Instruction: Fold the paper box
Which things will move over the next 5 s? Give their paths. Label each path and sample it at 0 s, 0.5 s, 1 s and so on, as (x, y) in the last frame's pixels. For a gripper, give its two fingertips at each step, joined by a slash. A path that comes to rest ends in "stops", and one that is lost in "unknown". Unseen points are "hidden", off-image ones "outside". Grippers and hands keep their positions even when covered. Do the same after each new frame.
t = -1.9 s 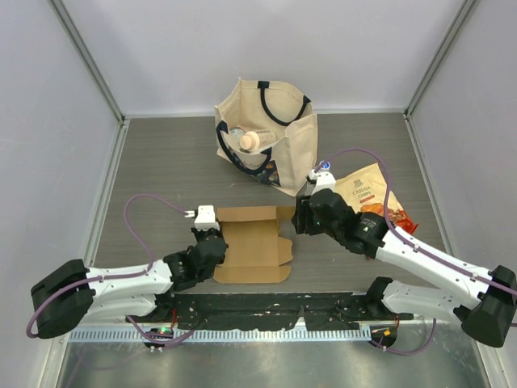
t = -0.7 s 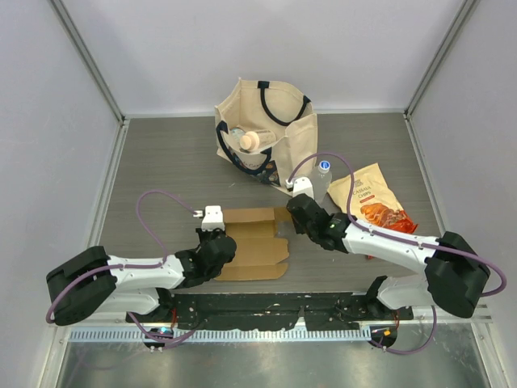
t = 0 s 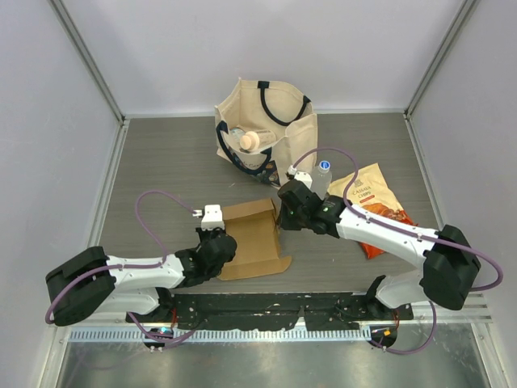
robot's right gripper: (279, 223)/(279, 223) (271, 223)/(271, 223) (272, 224)/(274, 225) (281, 242)/(295, 241) (291, 242)/(300, 242) (295, 242)/(302, 242) (289, 238)/(303, 235) (285, 228)/(286, 228) (262, 233)/(269, 232) (300, 213)/(314, 212) (288, 230)/(299, 225)

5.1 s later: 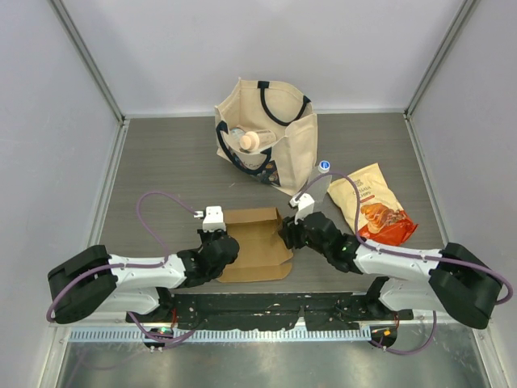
brown cardboard box: (252, 243) (253, 243) (254, 242) (256, 238) (256, 238) (256, 240) (255, 239) (253, 240) (252, 235) (251, 227) (251, 226)
robot's left gripper: (219, 226)/(221, 225) (219, 226)/(221, 226) (220, 226)/(222, 226) (220, 225)/(222, 225) (220, 224)/(222, 223) (221, 224)/(223, 224) (219, 224)/(221, 223) (219, 224)/(221, 223) (212, 236)/(231, 233) (266, 250)/(282, 274) (268, 244)/(270, 250)
robot's right gripper: (280, 232)/(291, 226) (272, 225)/(282, 218) (274, 220)/(280, 217) (276, 210)/(276, 210) (276, 213)/(281, 212) (278, 224)/(294, 218) (290, 232)/(305, 231) (286, 246)/(290, 246) (285, 239)/(286, 239) (284, 235)/(284, 235) (282, 231)/(282, 232)

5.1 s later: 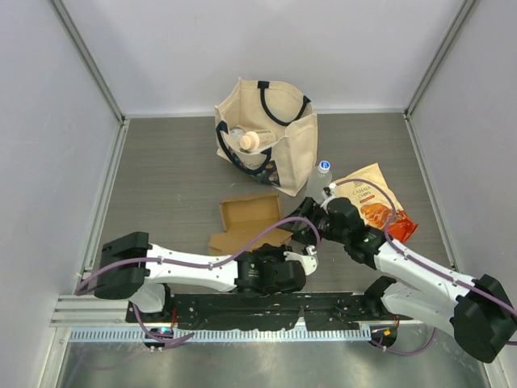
brown cardboard box: (251, 226) (250, 217) (230, 221) (212, 233) (230, 229) (245, 229) (244, 231) (244, 229) (243, 233) (243, 232) (244, 222)
robot's left gripper: (267, 246)/(268, 247) (240, 210)/(240, 210) (223, 184)/(223, 184) (203, 202)/(203, 201) (185, 220)/(204, 193) (182, 218)/(207, 210) (201, 214)/(223, 211) (209, 210)/(221, 209) (196, 211)/(215, 207) (211, 210)/(212, 210) (209, 206)/(210, 206)
robot's right gripper: (277, 225)/(290, 235) (284, 210)/(304, 209) (256, 254)/(274, 235) (245, 229)/(263, 219) (258, 223)/(258, 223) (275, 227)/(276, 227) (271, 228)/(271, 228) (272, 225)/(272, 225) (271, 226)/(271, 226) (271, 224)/(272, 223) (275, 220)/(283, 214)

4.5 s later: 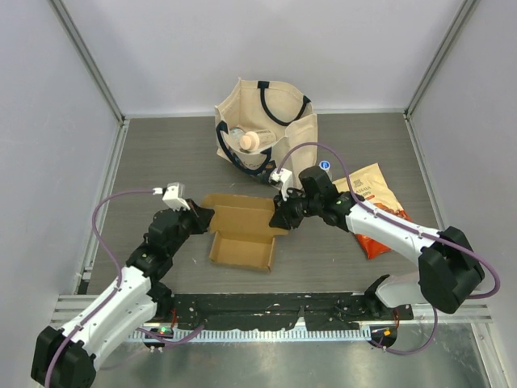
brown cardboard box: (243, 232) (244, 221) (243, 217) (239, 215) (241, 223) (241, 229) (239, 232) (240, 237) (243, 234) (247, 230) (249, 229)
robot's left gripper: (211, 210)/(212, 210) (209, 206)/(210, 206) (206, 205)/(206, 205) (205, 203)/(206, 203) (211, 212)/(211, 211) (210, 220)/(210, 220) (207, 224)/(207, 224) (208, 226)/(208, 226) (209, 225)/(210, 225) (217, 221)/(218, 221) (217, 222)/(217, 222)
robot's right gripper: (270, 224)/(272, 221) (275, 218)/(283, 213) (274, 205)/(274, 205) (270, 205)/(270, 205) (271, 216)/(271, 216) (271, 220)/(271, 220) (270, 222)/(270, 222) (272, 229)/(272, 229) (271, 224)/(271, 224) (280, 224)/(283, 224) (279, 236)/(298, 229)

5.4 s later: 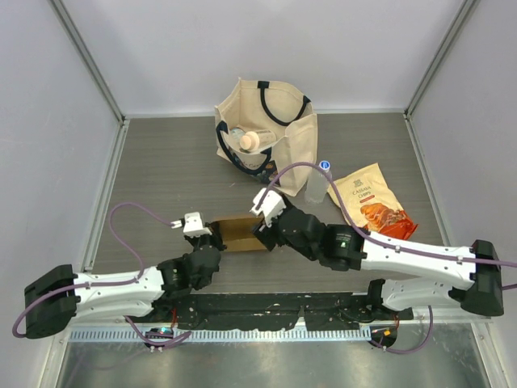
brown cardboard box: (245, 234) (246, 236) (252, 238) (258, 241) (264, 243) (267, 246) (267, 247) (267, 248) (270, 250) (272, 252) (264, 242)
robot's left gripper: (216, 221)/(217, 221) (216, 221)/(216, 221) (210, 230)/(225, 229) (222, 216)/(236, 215) (232, 239)/(239, 238) (254, 212)/(263, 213) (266, 235)/(275, 235) (237, 209)/(256, 208) (234, 226)/(254, 223) (246, 237)/(260, 232) (248, 234)/(255, 226)
robot's right gripper: (257, 228)/(273, 209) (245, 224)/(252, 210) (242, 234)/(247, 224) (240, 257)/(251, 242) (257, 256)/(268, 252) (280, 252)/(283, 252) (290, 251)/(297, 253) (303, 252)/(313, 256) (306, 250)/(311, 252) (307, 249)/(313, 251) (293, 229)/(315, 226)

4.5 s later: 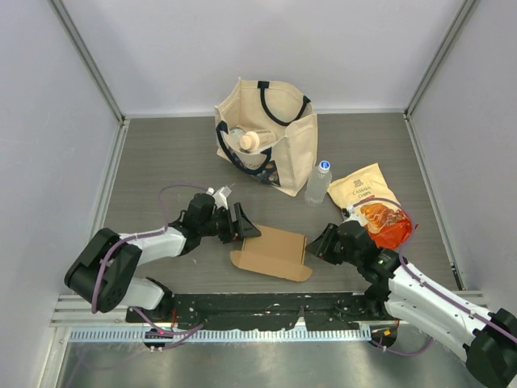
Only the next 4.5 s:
brown cardboard box: (272, 252) (263, 241) (259, 245) (260, 254) (259, 252) (257, 252) hidden (271, 242) stops
robot's left gripper: (247, 237)/(260, 233) (247, 234)/(253, 226) (233, 262)/(238, 247) (232, 268)/(235, 252) (233, 264)/(234, 247) (232, 267)/(234, 242) (203, 254)/(211, 227) (197, 229)/(212, 215) (223, 226)/(242, 224) (229, 223)/(244, 225)
robot's right gripper: (307, 249)/(314, 252) (289, 229)/(311, 225) (253, 259)/(265, 235) (250, 272)/(255, 247) (250, 265)/(254, 240) (248, 258)/(250, 239) (252, 251)/(255, 234) (252, 247)/(262, 225) (254, 241)/(267, 221) (296, 230)/(313, 222)

